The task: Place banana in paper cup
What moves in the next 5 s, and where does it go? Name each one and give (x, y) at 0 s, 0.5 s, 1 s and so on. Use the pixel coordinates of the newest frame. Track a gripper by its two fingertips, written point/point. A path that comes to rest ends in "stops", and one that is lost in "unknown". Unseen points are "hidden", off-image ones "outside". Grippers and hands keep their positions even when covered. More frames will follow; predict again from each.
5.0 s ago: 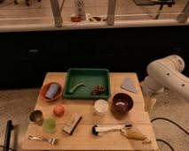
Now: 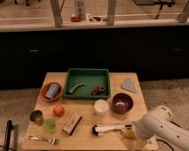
yellow banana: (134, 135) (133, 133) (131, 131) (130, 129) (129, 128) (128, 126) (127, 124) (126, 122) (124, 121) (123, 119) (122, 117)
robot's right gripper: (138, 148)/(133, 124) (138, 149)/(133, 125) (137, 146)/(133, 129) (136, 139)/(135, 136) (137, 137)/(137, 135) (137, 134)/(136, 133) (135, 131)/(134, 130) (131, 128)/(131, 126) (128, 124)/(127, 123) (126, 120)/(125, 119) (124, 116)/(123, 114)

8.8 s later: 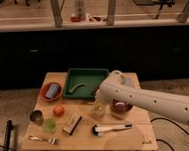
robot's right gripper: (99, 104)/(98, 103) (99, 104)/(98, 103) (100, 104)/(99, 103) (102, 107)/(96, 99) (106, 110)/(92, 94) (106, 110)/(92, 94) (107, 110)/(93, 94) (108, 109)/(94, 94) stops

